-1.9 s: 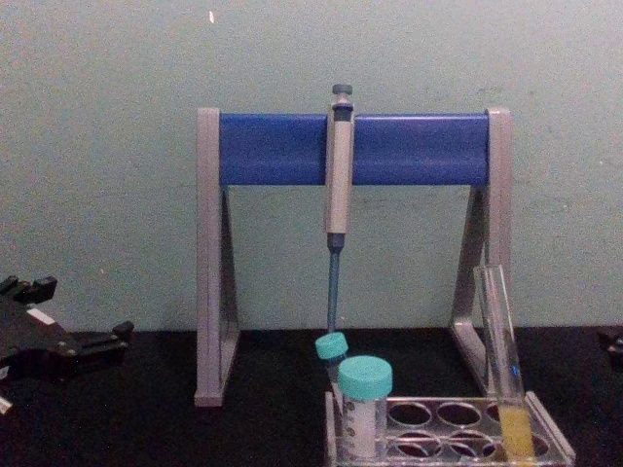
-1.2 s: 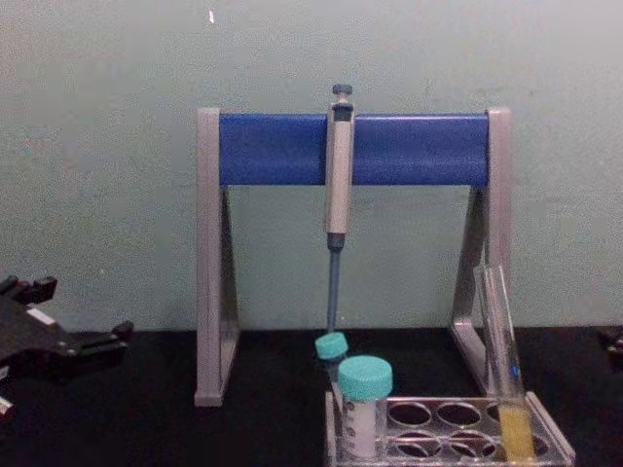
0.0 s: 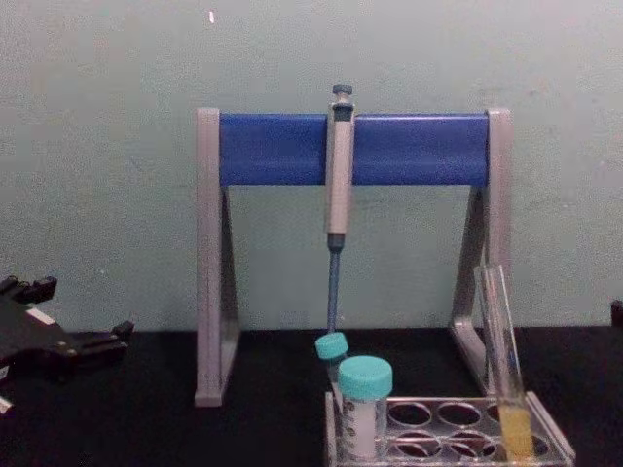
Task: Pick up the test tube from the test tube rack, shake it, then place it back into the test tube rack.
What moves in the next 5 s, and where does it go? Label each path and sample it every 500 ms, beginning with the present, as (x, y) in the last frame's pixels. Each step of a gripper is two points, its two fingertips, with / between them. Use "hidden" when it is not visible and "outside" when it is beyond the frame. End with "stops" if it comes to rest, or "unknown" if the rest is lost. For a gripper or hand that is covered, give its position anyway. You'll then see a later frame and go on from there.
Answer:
robot's right gripper: (620, 309)/outside (605, 309)/outside (534, 331)/(593, 288) (476, 329)/(532, 296) (460, 337)/(515, 303) (459, 329)/(514, 294) (459, 325)/(514, 292) (459, 325)/(514, 292) (463, 322)/(507, 296) (478, 314)/(497, 303) (482, 312)/(495, 304)

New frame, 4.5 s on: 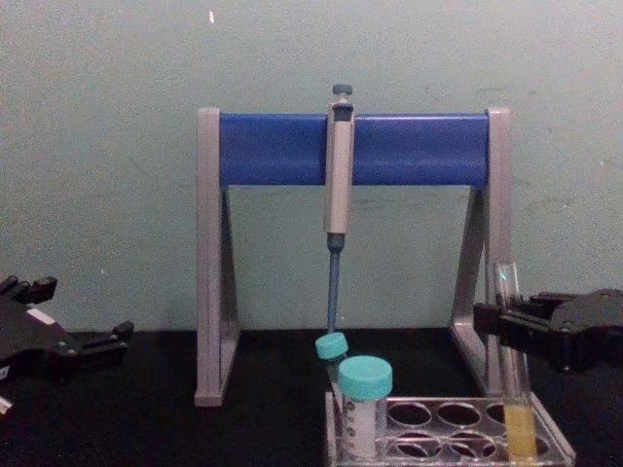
glass test tube with yellow liquid: (515, 372) (516, 368) (517, 365) (522, 346) (526, 268) (518, 217) (502, 212) (486, 218) (478, 218) (474, 214) (484, 237)
robot's right gripper: (478, 314)/(497, 303) (482, 312)/(495, 304) (482, 313)/(495, 304) (490, 275)/(503, 269) (502, 190)/(516, 185) (499, 126)/(514, 123) (486, 132)/(501, 128) (473, 135)/(488, 131) (477, 152)/(491, 147) (464, 135)/(479, 131) (441, 146)/(455, 142)

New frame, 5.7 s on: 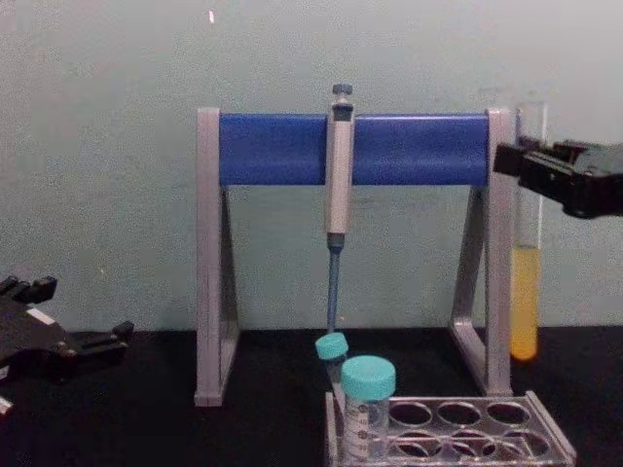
glass test tube with yellow liquid: (528, 232) (480, 218) (484, 241) (520, 261) (503, 259) (487, 258) (486, 250) (495, 238) (491, 235) (506, 247) (525, 262)
robot's right gripper: (502, 155)/(517, 148) (460, 128)/(473, 125) (457, 161)/(468, 157) (488, 172)/(501, 165) (473, 133)/(486, 130) (454, 140)/(465, 139) (486, 177)/(497, 172) (484, 149)/(497, 146) (471, 148)/(483, 145) (471, 148)/(483, 145) (500, 163)/(511, 158)

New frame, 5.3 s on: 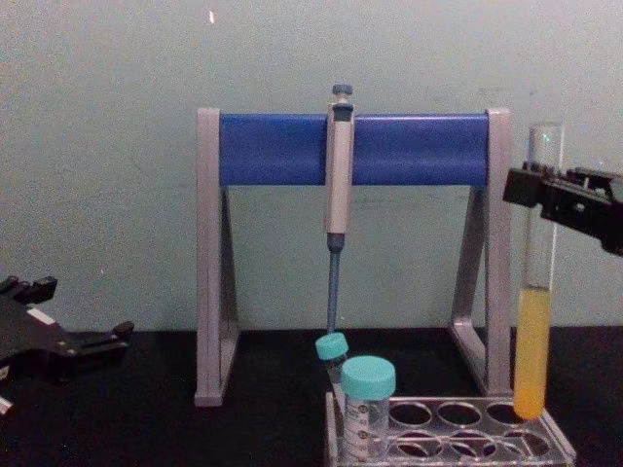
glass test tube with yellow liquid: (537, 271) (541, 294) (540, 310) (534, 327) (527, 346) (524, 355) (520, 364) (517, 368) (518, 369) (515, 371) (521, 372)
robot's right gripper: (511, 180)/(522, 173) (514, 202)/(525, 195) (513, 222)/(524, 215) (507, 232)/(518, 226) (496, 264)/(508, 257) (493, 285)/(505, 278) (488, 297)/(499, 289) (486, 304)/(497, 296) (487, 304)/(498, 296) (487, 303)/(498, 295) (472, 310)/(504, 288)

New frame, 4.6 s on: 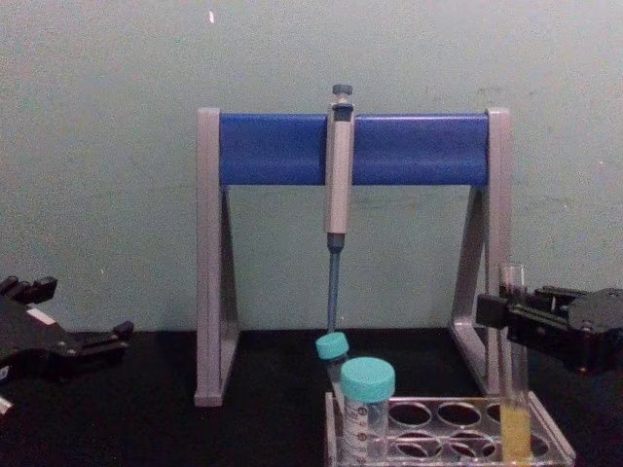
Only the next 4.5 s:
robot's right gripper: (484, 304)/(498, 294) (470, 312)/(506, 287) (467, 316)/(513, 284) (468, 308)/(517, 276) (518, 180)/(581, 156) (600, 220)/outside (597, 314)/outside stops

